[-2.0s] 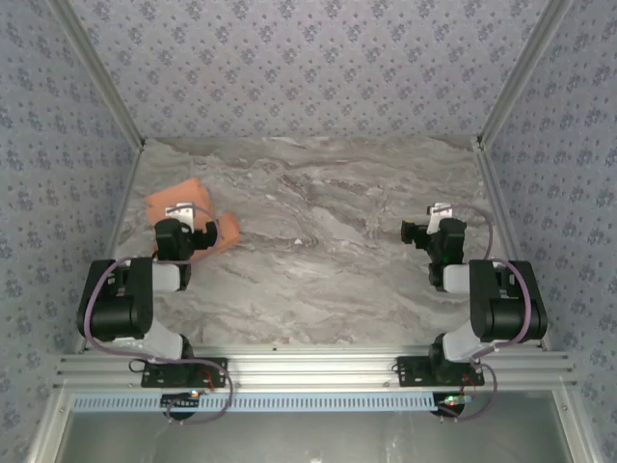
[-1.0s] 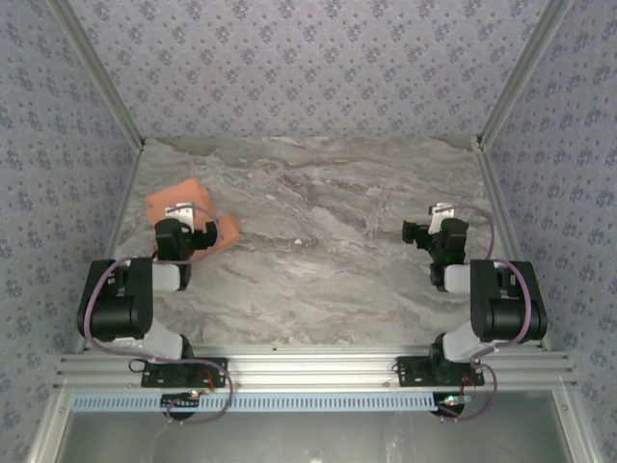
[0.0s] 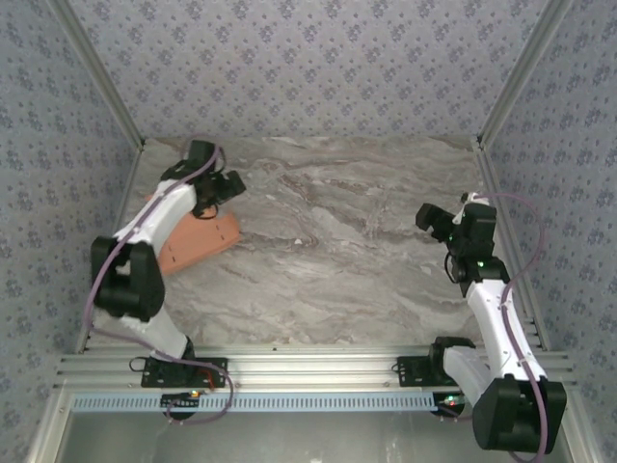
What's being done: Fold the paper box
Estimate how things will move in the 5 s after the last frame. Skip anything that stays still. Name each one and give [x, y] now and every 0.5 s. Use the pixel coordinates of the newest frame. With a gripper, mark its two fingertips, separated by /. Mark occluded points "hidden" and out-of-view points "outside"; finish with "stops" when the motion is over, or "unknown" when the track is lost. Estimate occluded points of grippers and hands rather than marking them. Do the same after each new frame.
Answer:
orange paper box: [188, 226] [188, 226] [219, 231] [262, 233] [277, 231] [291, 228] [336, 227] [356, 255] [359, 266] [359, 269] [359, 262]
robot's left gripper: [207, 206]/[236, 189] [222, 218]/[241, 213] [259, 210]/[259, 210] [292, 202]/[292, 202] [296, 198]/[297, 196] [282, 209]/[299, 179] [271, 172]/[296, 164] [308, 209]/[322, 226] [321, 225]/[333, 243] [322, 232]/[323, 233] [317, 227]/[318, 228]
robot's right gripper: [426, 209]/[456, 223] [418, 223]/[449, 235] [393, 222]/[421, 232] [314, 239]/[340, 248] [299, 243]/[310, 246] [321, 235]/[321, 235] [367, 211]/[367, 211] [373, 222]/[373, 221] [365, 224]/[365, 224] [362, 235]/[362, 233] [354, 225]/[365, 203]

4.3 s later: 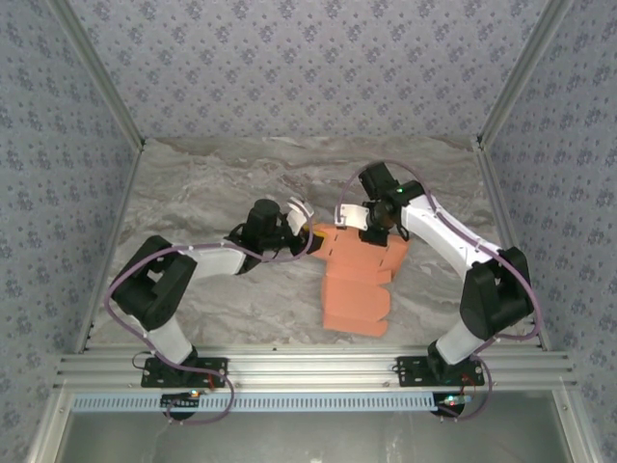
orange paper box: [359, 272] [359, 265] [359, 257] [359, 250] [360, 256] [360, 260] [354, 253] [350, 248] stops
robot's left gripper: [319, 228]/[325, 236] [321, 232]/[321, 232] [316, 223]/[316, 224] [316, 226]/[316, 226] [309, 226]/[315, 229] [284, 214]/[312, 229] [271, 227]/[297, 238] [268, 226]/[294, 236] [277, 224]/[302, 237] [286, 226]/[307, 239] [286, 234]/[307, 247]
robot's right gripper: [363, 234]/[363, 233] [356, 233]/[359, 220] [372, 196]/[391, 206] [367, 205]/[370, 230] [356, 213]/[357, 221] [350, 222]/[350, 223] [339, 215]/[339, 216] [333, 213]/[333, 214] [330, 215]/[331, 215] [326, 215]/[326, 216] [322, 215]/[322, 216]

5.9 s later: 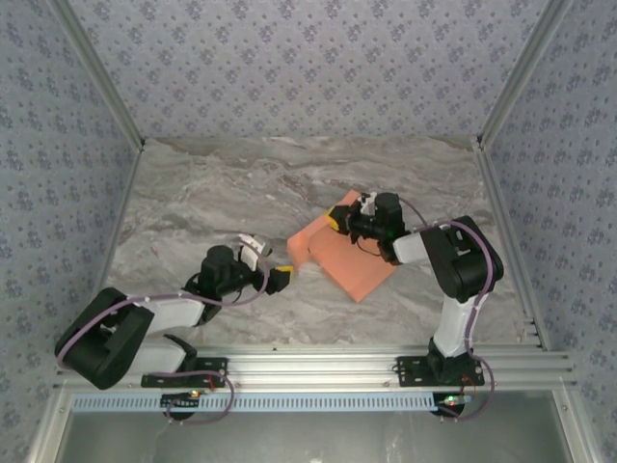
robot's left gripper: [272, 251]/[291, 268] [263, 248]/[287, 265] [271, 245]/[293, 259] [296, 245]/[308, 255] [296, 249]/[310, 261] [268, 243]/[288, 256] [277, 243]/[295, 256] [292, 241]/[307, 254] [296, 242]/[311, 254] [298, 243]/[314, 258] [292, 250]/[308, 268]

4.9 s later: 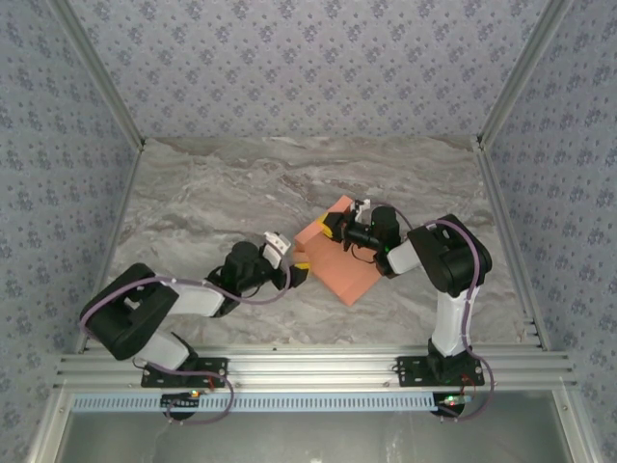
orange paper box: [340, 251] [341, 250] [342, 249] [341, 249] [338, 250] [336, 249] [331, 250] [320, 254] [310, 254] [305, 249] [302, 247]
robot's left gripper: [293, 249]/[309, 265] [287, 255]/[299, 267] [295, 250]/[304, 259] [301, 250]/[310, 258] [295, 246]/[306, 253] [291, 243]/[299, 248] [290, 237]/[302, 242] [290, 231]/[295, 233] [286, 227]/[287, 227] [288, 226]/[290, 226] [293, 216]/[294, 217]
robot's right gripper: [318, 220]/[318, 221] [320, 219]/[320, 219] [319, 219]/[319, 219] [319, 218]/[319, 218] [319, 218]/[319, 218] [319, 220]/[319, 221] [321, 220]/[321, 220] [321, 229]/[321, 232] [323, 232]/[325, 244] [369, 233]/[382, 245] [363, 236]/[388, 229]

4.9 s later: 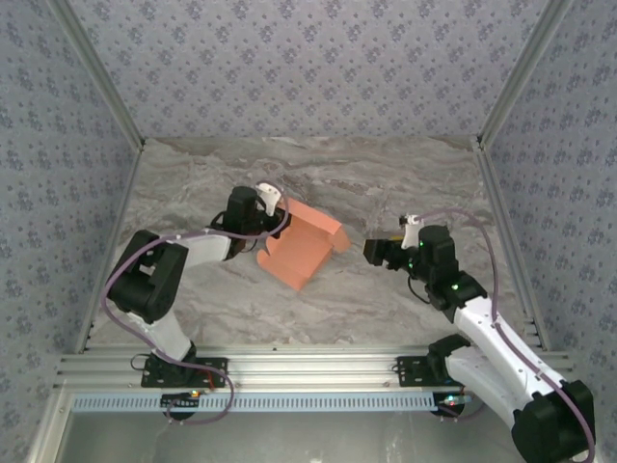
orange paper box: [302, 243] [305, 260] [301, 256] [302, 248] [302, 247] [300, 248] [297, 252] [294, 257] stops
robot's left gripper: [290, 213]/[292, 214] [299, 232]/[300, 233] [292, 229]/[293, 229] [287, 229]/[288, 229] [282, 230]/[284, 230] [278, 231]/[280, 231] stops
robot's right gripper: [366, 242]/[390, 241] [354, 251]/[375, 236] [341, 266]/[355, 241] [330, 259]/[353, 234] [335, 223]/[362, 207] [350, 223]/[376, 209] [343, 210]/[368, 192] [330, 239]/[349, 227] [331, 251]/[349, 237] [327, 249]/[347, 230] [340, 242]/[362, 227]

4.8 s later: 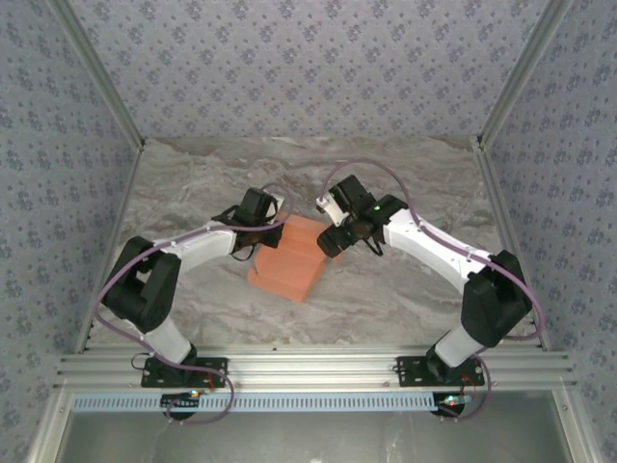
orange paper box: [292, 257] [294, 257] [296, 256] [298, 255] [299, 254] [300, 254] [300, 256] [301, 258] [302, 258] stops
robot's left gripper: [275, 231]/[276, 231] [277, 231]/[279, 231] [280, 233]/[281, 233] [281, 232]/[283, 233] [282, 232]/[283, 233] [282, 234]/[284, 234] [282, 235]/[283, 236] [282, 238]/[283, 238] [282, 238]/[283, 239] [283, 238]/[285, 239] [288, 235]/[289, 236]
robot's right gripper: [327, 244]/[349, 226] [345, 239]/[359, 225] [342, 244]/[348, 226] [333, 247]/[347, 217] [337, 240]/[346, 220] [339, 245]/[343, 229] [345, 246]/[349, 229] [340, 253]/[342, 239] [339, 254]/[339, 242] [337, 256]/[338, 242] [341, 258]/[348, 237]

